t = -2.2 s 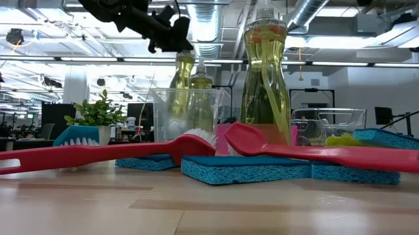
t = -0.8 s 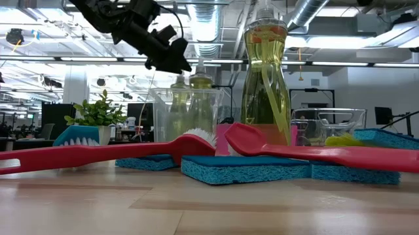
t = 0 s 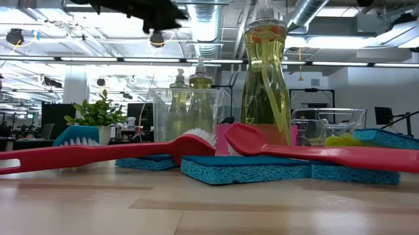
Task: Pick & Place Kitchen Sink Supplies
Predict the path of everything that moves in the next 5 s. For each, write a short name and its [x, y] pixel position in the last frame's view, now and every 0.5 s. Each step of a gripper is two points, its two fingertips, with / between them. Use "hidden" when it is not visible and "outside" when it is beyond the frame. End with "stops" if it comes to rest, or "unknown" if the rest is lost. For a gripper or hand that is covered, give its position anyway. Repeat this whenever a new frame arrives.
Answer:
yellow dish soap bottle: [266, 84] [266, 84] [266, 84] [266, 84] [266, 84] [266, 84] [266, 84] [266, 84] [266, 84] [267, 84] [259, 53]
left gripper: [188, 18]/[181, 27] [207, 0]/[200, 0] [239, 17]/[241, 1] [251, 17]/[257, 0] [254, 15]/[261, 0] [259, 15]/[268, 2] [268, 15]/[281, 7] [275, 15]/[291, 10] [277, 14]/[290, 10] [279, 13]/[288, 10] outside

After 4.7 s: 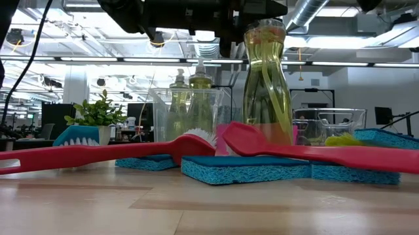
yellow dish soap bottle: [267, 84] [254, 32] [223, 10] [207, 16] [174, 13] [170, 33] [177, 60] [181, 80] [180, 92] [177, 108] [175, 110]
left gripper: [280, 13]/[287, 10] outside outside outside outside [183, 0]/[180, 0] [193, 19]/[188, 20] [200, 37]/[195, 38] [200, 44]/[194, 46] [194, 62]/[189, 65] [191, 69]/[185, 71]
right gripper: outside outside outside outside outside [285, 5]/[288, 0] [277, 14]/[280, 0] [273, 16]/[276, 0] stops

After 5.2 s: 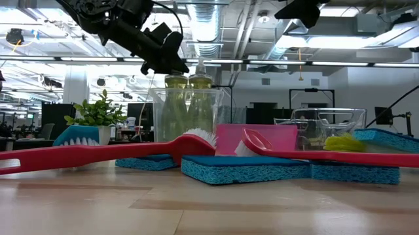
left gripper: [189, 71]/[183, 72] [187, 65]/[174, 69] stops
right gripper: [274, 16]/[277, 0] [278, 8]/[282, 0] outside outside outside outside outside outside outside [277, 11]/[280, 0] [274, 19]/[277, 3]

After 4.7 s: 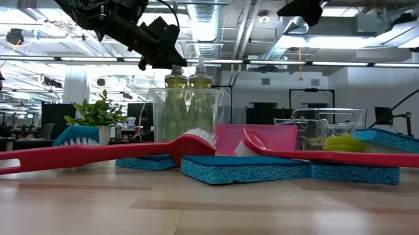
left gripper: [187, 65]/[174, 69] [187, 65]/[174, 69] [187, 65]/[174, 69] [187, 65]/[174, 69] [187, 65]/[174, 69] [187, 65]/[174, 69] [188, 57]/[183, 60] [181, 40]/[173, 46] [175, 24]/[164, 31] [186, 1]/[181, 22] [195, 0]/[194, 24]
right gripper: [276, 14]/[279, 0] [273, 23]/[275, 5] [306, 3]/[310, 0] outside outside outside outside outside outside [341, 12]/[350, 1] [354, 17]/[372, 4]

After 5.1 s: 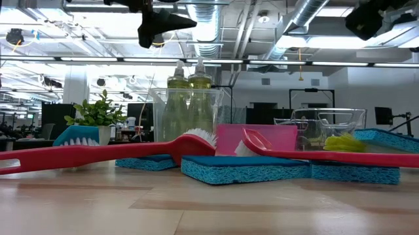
blue sponge: [390, 140] [390, 140] [390, 142] [389, 145] [388, 149] [388, 149] [384, 145] [379, 139] stops
red dish brush: [333, 153] [333, 153] [333, 153] [333, 153] [333, 153] [334, 153] [338, 157] [344, 162] stops
yellow-bristled dish brush: [373, 148] [373, 148] [373, 149] [371, 152] [368, 154] [367, 154] [366, 154] stops
left gripper: [197, 0]/[197, 24] [195, 0]/[195, 19] [194, 0]/[194, 16] stops
right gripper: [357, 18]/[376, 5] [360, 55]/[381, 33] [368, 92]/[390, 71] [380, 128]/[406, 127] [387, 145]/[403, 151] [394, 147]/[401, 152] [385, 127]/[390, 130] [366, 102]/[373, 101] [346, 107]/[365, 102] [331, 111]/[362, 102] [331, 114]/[356, 108]

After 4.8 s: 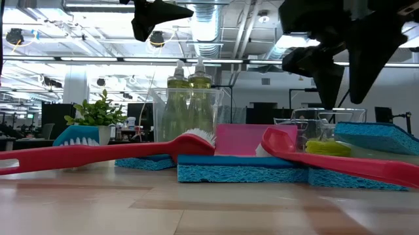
blue sponge: [379, 139] [381, 141] [383, 142] [386, 144] [388, 125] [364, 79] [325, 69] [289, 70] [273, 80] [258, 82] [256, 117]
left gripper: [194, 0]/[194, 13] [194, 0]/[194, 13] [194, 0]/[194, 13] [194, 0]/[194, 13] [194, 0]/[194, 13] [194, 0]/[194, 13] [187, 0]/[186, 7] [181, 0]/[177, 0] [181, 2]/[173, 5] [178, 9]/[167, 21] [170, 25]/[157, 31]
right gripper: [329, 110]/[356, 104] [335, 119]/[355, 115] [340, 127]/[354, 126] [346, 136]/[352, 136] [347, 109]/[353, 110] [319, 62]/[324, 62] [290, 54]/[294, 55] [267, 59]/[271, 59] [258, 69]/[261, 69] [246, 70]/[249, 71] [242, 108]/[244, 109]

